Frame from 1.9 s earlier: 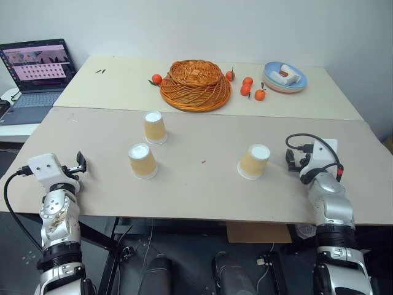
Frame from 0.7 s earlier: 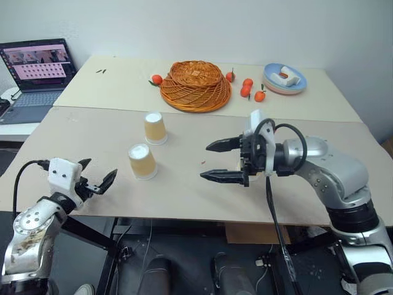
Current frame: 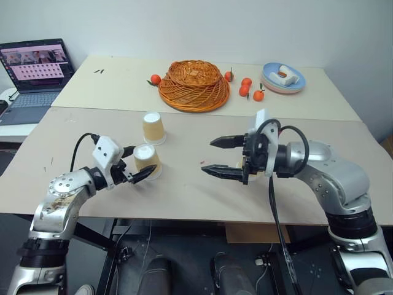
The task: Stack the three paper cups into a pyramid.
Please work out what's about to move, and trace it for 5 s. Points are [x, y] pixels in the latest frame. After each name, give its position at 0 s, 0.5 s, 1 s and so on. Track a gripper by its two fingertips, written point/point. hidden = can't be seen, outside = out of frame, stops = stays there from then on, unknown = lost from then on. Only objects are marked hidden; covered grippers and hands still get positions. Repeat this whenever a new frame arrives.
tan paper cup: [147, 162] [149, 162] [170, 160] [191, 157] [197, 157] [200, 156] stops
tan paper cup: [155, 128] [155, 128] [155, 128] [155, 128] [155, 128] [158, 128] [158, 128] [159, 127] [160, 126] [168, 143] [176, 159]
left gripper: [157, 165]/[138, 147] [161, 163]/[144, 147] [181, 163]/[166, 145] [200, 163]/[188, 143] [201, 150]/[186, 129] [156, 148]/[130, 143] [164, 132]/[142, 125] [167, 126]/[147, 120] [170, 119]/[151, 116] [179, 139]/[161, 131] [188, 159]/[171, 147]
right gripper: [201, 168]/[209, 144] [203, 167]/[212, 143] [203, 165]/[214, 142] [203, 162]/[216, 141] [204, 162]/[216, 141] [206, 162]/[217, 142] [207, 160]/[219, 141] [208, 159]/[221, 139] [209, 158]/[222, 138] [209, 159]/[222, 140] [209, 161]/[223, 142]

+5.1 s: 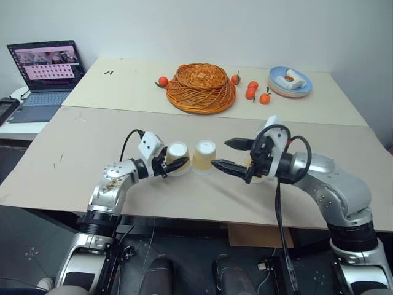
tan paper cup: [257, 165] [257, 165] [257, 165] [255, 164] [251, 163] [251, 161] [252, 157] [249, 161] stops
left gripper: [189, 158]/[173, 146] [194, 165]/[174, 147] [171, 160]/[158, 137] [173, 153]/[161, 130] [178, 149]/[165, 126] [181, 147]/[166, 125] [180, 146]/[165, 124] [178, 146]/[163, 124] [178, 146]/[163, 124] [177, 145]/[162, 122] [177, 143]/[162, 120]
right gripper: [210, 162]/[223, 143] [212, 160]/[227, 141] [216, 161]/[230, 143] [265, 162]/[281, 146] [256, 173]/[270, 156] [241, 159]/[254, 142] [243, 154]/[257, 137] [234, 160]/[247, 142] [254, 153]/[269, 138] [259, 154]/[273, 144] [258, 154]/[272, 146]

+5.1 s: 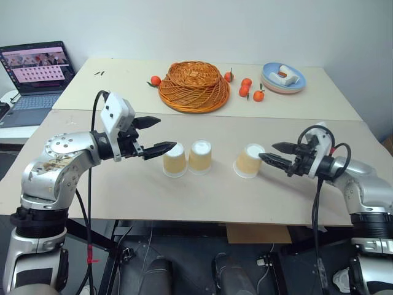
tan paper cup: [249, 161] [249, 161] [249, 161] [246, 160] [243, 158] [230, 152] [210, 143] [189, 133] stops
left gripper: [177, 143]/[161, 120] [177, 143]/[161, 120] [178, 143]/[162, 120] [175, 142]/[159, 119] [172, 141]/[155, 118] [170, 145]/[152, 123] [167, 153]/[149, 131] [163, 161]/[145, 140] [165, 163]/[147, 142] [167, 164]/[148, 143] [162, 156]/[142, 139]
right gripper: [258, 154]/[271, 146] [260, 151]/[275, 137] [269, 171]/[284, 159] [250, 163]/[264, 151] [234, 156]/[247, 142] [219, 150]/[232, 135] [199, 143]/[211, 125] [178, 136]/[190, 114] [177, 138]/[188, 114] [177, 141]/[186, 114] [190, 59]/[201, 46]

